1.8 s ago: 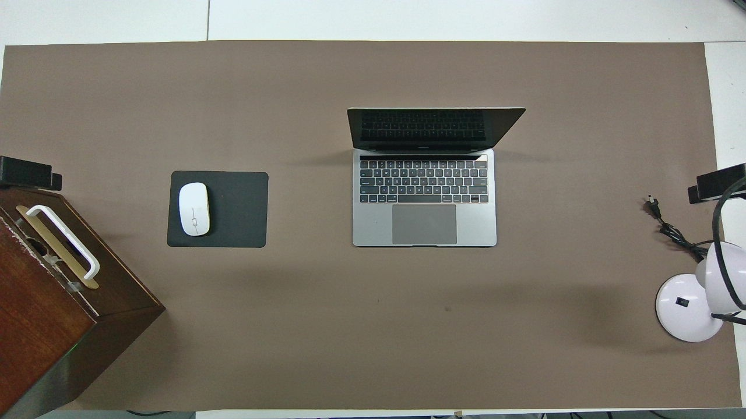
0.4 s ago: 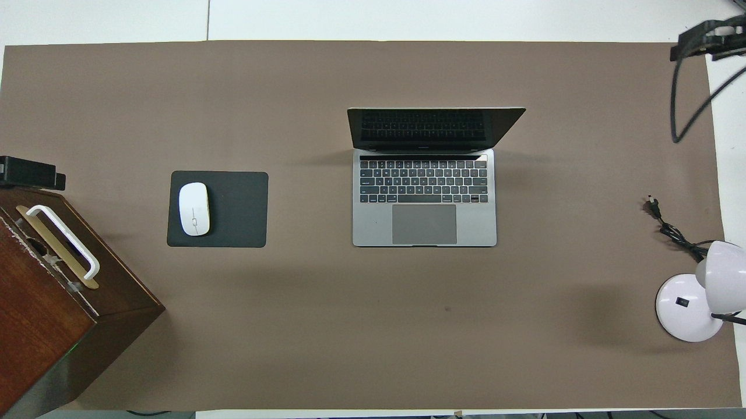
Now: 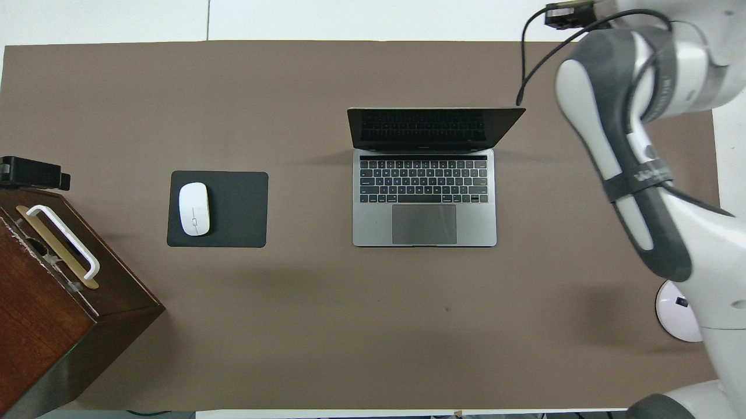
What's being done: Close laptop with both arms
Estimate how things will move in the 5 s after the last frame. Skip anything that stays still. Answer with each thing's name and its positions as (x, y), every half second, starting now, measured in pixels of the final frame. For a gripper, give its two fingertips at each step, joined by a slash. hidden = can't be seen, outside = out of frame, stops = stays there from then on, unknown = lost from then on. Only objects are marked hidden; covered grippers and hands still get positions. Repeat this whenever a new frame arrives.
silver laptop: (429, 176) (429, 176) (429, 176) (429, 176) (429, 176) (429, 176) (429, 176) (428, 181) (427, 188) stops
robot's left gripper: (62, 181)/outside (57, 182)/(14, 182) (47, 172)/(47, 172) (152, 167)/(151, 167) (229, 190)/(229, 190) (290, 209)/(290, 209) (333, 219)/(332, 218) (347, 221)/(347, 221) (357, 228)/(356, 228) stops
robot's right gripper: (557, 21)/(557, 21) (476, 42)/(476, 42) (462, 50)/(461, 50) (468, 59)/(468, 59) (471, 70)/(470, 70) (476, 81)/(476, 81) (478, 94)/(478, 94) (478, 117)/(478, 117) (478, 127)/(477, 127) (477, 130)/(477, 130) (476, 135)/(475, 135)

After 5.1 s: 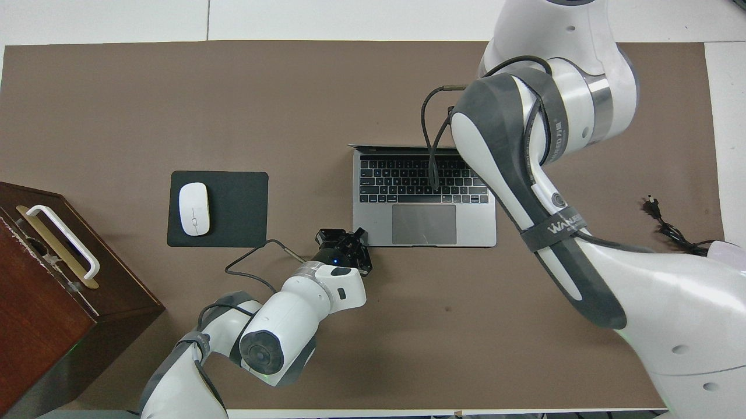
robot's right gripper: (476, 139)/(475, 139) (479, 154)/(479, 154) (476, 161)/(475, 161) (469, 165)/(469, 165) (467, 167)/(467, 167) (466, 170)/(465, 170) (465, 170)/(465, 170) (471, 153)/(471, 153) (538, 56)/(511, 52) (659, 29)/(601, 40) (697, 72)/(632, 79)

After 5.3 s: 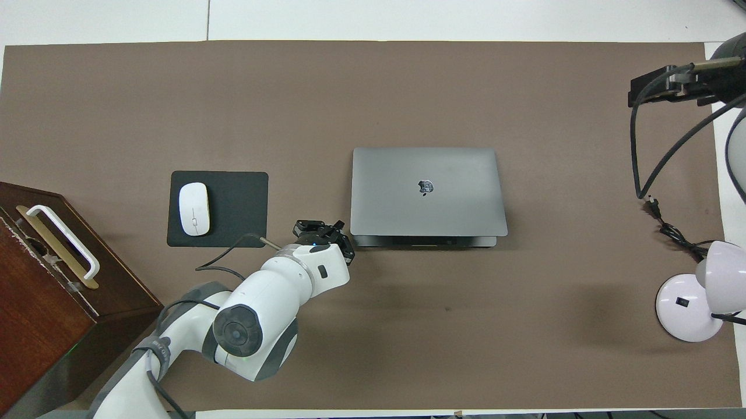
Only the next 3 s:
robot's left gripper: (342, 223)/(341, 223) (318, 238)/(317, 238) (278, 243)/(277, 243) (226, 235)/(217, 232) (178, 219)/(128, 210) (84, 198)/(25, 200) (59, 175)/outside
robot's right gripper: (699, 97)/(634, 99) (679, 135)/(618, 135) (678, 138)/(616, 137) (709, 144)/(641, 144) (730, 149)/(661, 151) (732, 153)/(662, 157) (739, 158)/(669, 161)

